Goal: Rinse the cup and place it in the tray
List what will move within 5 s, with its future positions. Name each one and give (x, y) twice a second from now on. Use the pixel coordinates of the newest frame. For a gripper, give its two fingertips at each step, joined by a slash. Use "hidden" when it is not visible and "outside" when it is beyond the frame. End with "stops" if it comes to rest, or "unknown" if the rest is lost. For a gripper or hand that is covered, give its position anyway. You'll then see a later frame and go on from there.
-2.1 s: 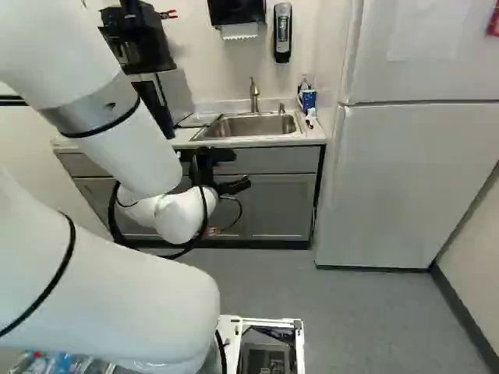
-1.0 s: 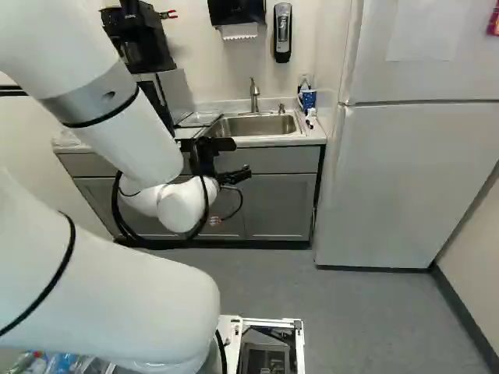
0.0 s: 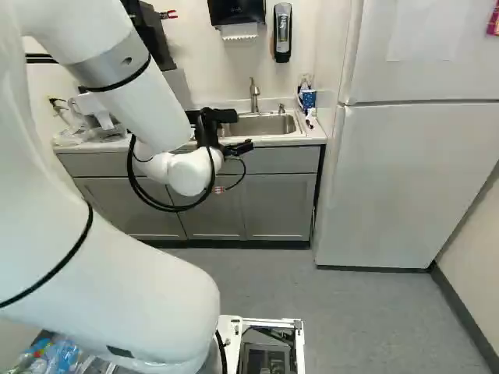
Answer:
black robot gripper: (249, 143)/(253, 146) (249, 132)/(253, 135) (249, 125)/(253, 128) (249, 119)/(252, 121) (248, 114)/(251, 115) (248, 107)/(251, 108) (247, 98)/(251, 99) (247, 93)/(250, 95) stops

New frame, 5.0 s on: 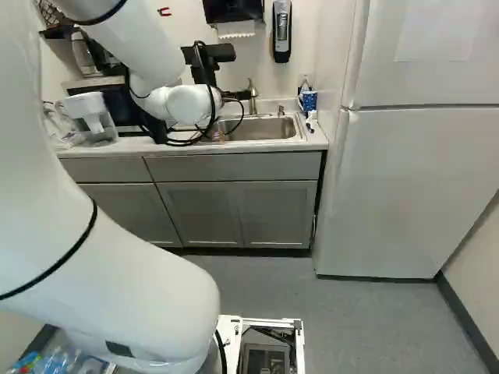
dark navy cup: (157, 129) (144, 133) (141, 135) (144, 136) (145, 136) (144, 137) (141, 138) stops
metal faucet handle: (251, 84) (245, 85) (249, 86) (258, 87) (266, 88) stops
black robot gripper: (247, 93)/(250, 95) (247, 93)/(250, 95) (247, 93)/(250, 95) (247, 93)/(250, 95) (247, 93)/(250, 95) (247, 93)/(250, 95) (247, 93)/(250, 95) (248, 92)/(251, 94) (250, 90)/(253, 92) (253, 88)/(256, 89) (256, 84)/(259, 85)

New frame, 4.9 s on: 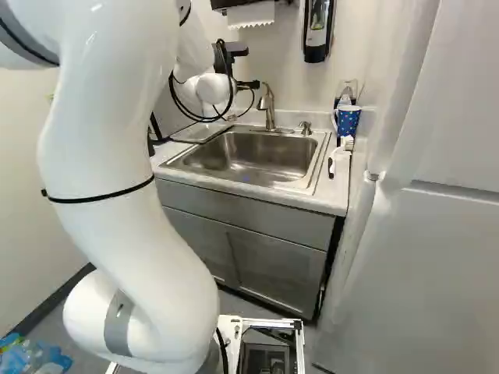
black robot gripper: (256, 84)/(259, 85) (257, 86)/(260, 87) (259, 89)/(262, 90) (262, 90)/(265, 91) (265, 89)/(268, 90) (266, 87)/(269, 88) (267, 85)/(270, 87) (267, 83)/(270, 84) (268, 81)/(271, 82) (268, 79)/(271, 80) (263, 71)/(266, 72)

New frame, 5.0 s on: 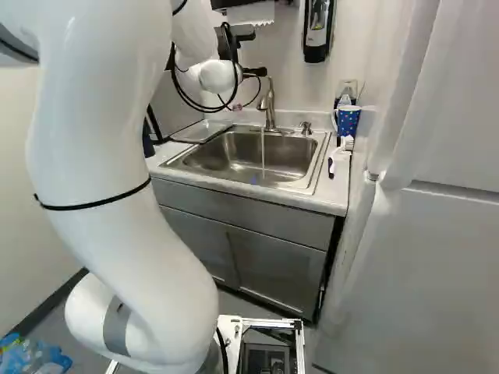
black robot gripper: (263, 71)/(266, 72) (266, 72)/(269, 73) (271, 86)/(276, 88) (265, 99)/(277, 101) (251, 112)/(275, 114) (238, 125)/(274, 127) (224, 130)/(265, 131) (209, 131)/(251, 131) (196, 132)/(239, 131) (182, 132)/(226, 131) (169, 133)/(213, 132)

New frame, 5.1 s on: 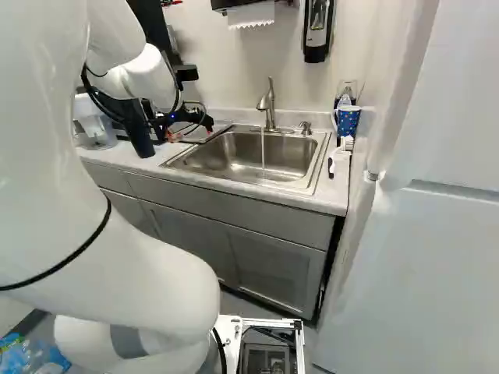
black robot gripper: (166, 133)/(211, 132) (153, 132)/(198, 131) (140, 133)/(186, 131) (129, 134)/(174, 131) (121, 137)/(165, 133) (119, 138)/(161, 134) (120, 136)/(160, 133) stops

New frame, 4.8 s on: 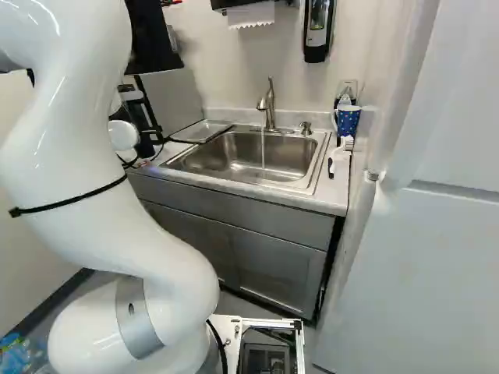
dark navy cup: (140, 138) (140, 138) (139, 137) (138, 136) (143, 132) (155, 129) (167, 127) (178, 126) (189, 126) (201, 126) (214, 129)
black robot gripper: (122, 134)/(161, 132) (125, 135)/(158, 135) (126, 135)/(155, 135) (126, 134)/(152, 134) (131, 130)/(156, 130) (143, 127)/(167, 127) (156, 125)/(179, 125) (166, 124)/(189, 124) (177, 124)/(200, 124) (189, 123)/(213, 123) (202, 126)/(226, 126)

